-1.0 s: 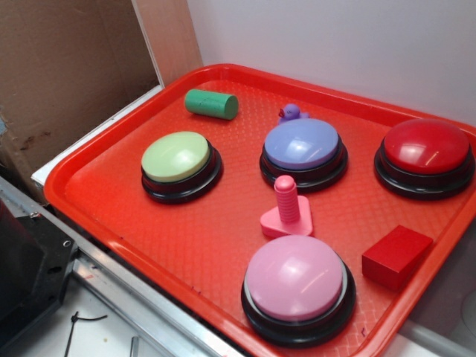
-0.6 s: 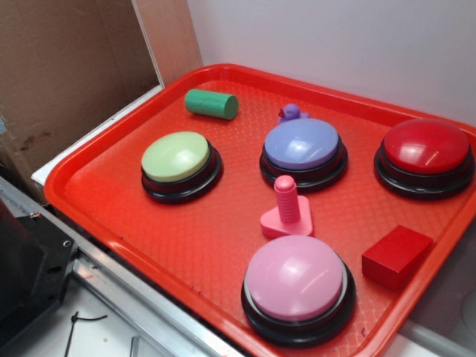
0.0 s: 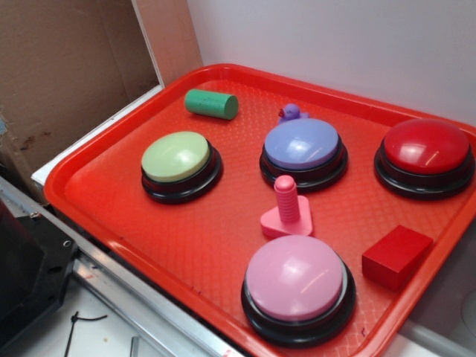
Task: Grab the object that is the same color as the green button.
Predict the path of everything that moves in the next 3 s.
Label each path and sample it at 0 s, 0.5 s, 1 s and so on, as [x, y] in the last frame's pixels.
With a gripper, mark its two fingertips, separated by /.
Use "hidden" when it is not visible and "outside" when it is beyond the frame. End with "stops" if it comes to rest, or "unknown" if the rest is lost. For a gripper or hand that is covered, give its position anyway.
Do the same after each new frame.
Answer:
green cylinder block: [211, 104] [211, 104] [210, 105] [207, 108] [213, 106] [185, 90] [112, 16]
robot's right gripper: outside outside/[154, 17] [209, 59]/[189, 84] [216, 95]/[190, 119] [210, 110]/[195, 132] [176, 110]/[173, 130] [99, 39]/[114, 48]

